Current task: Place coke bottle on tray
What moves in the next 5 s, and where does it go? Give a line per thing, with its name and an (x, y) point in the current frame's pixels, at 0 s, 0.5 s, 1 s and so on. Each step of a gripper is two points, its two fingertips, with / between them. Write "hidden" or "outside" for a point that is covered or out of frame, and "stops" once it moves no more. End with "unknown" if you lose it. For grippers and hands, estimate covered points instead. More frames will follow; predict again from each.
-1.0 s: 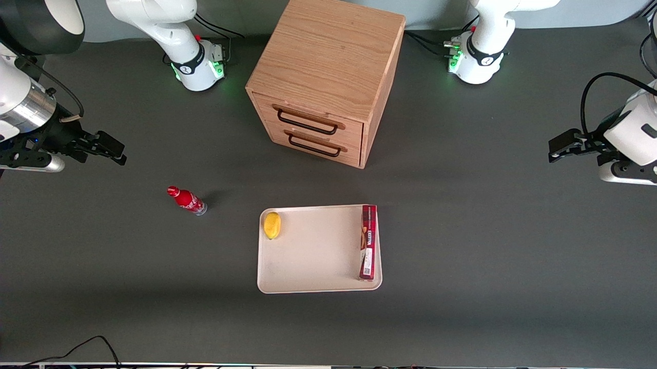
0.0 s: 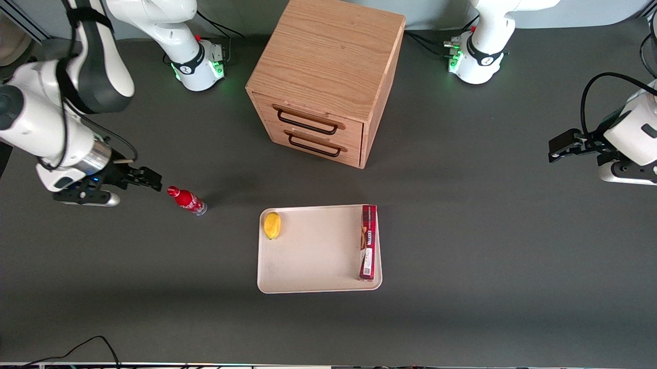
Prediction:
red coke bottle: (188, 201) (188, 201) (188, 201) (183, 198) (171, 191) (158, 186) (142, 186) (166, 206) (224, 244) (267, 270) (275, 266)
gripper: (127, 186)/(159, 188) (154, 197)/(182, 198) (161, 196)/(187, 197) (170, 195)/(185, 196) (170, 195)/(179, 195) (131, 173)/(142, 174) (93, 160)/(106, 161) (155, 203)/(168, 205) (228, 248)/(239, 251) (255, 262)/(265, 264) (264, 260)/(274, 263)

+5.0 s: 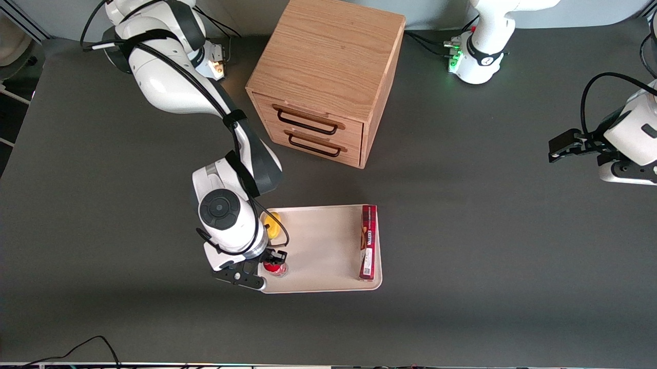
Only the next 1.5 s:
gripper: (264, 260)/(274, 263) (260, 261)/(276, 266) (235, 248)/(266, 258) (177, 209)/(212, 218)

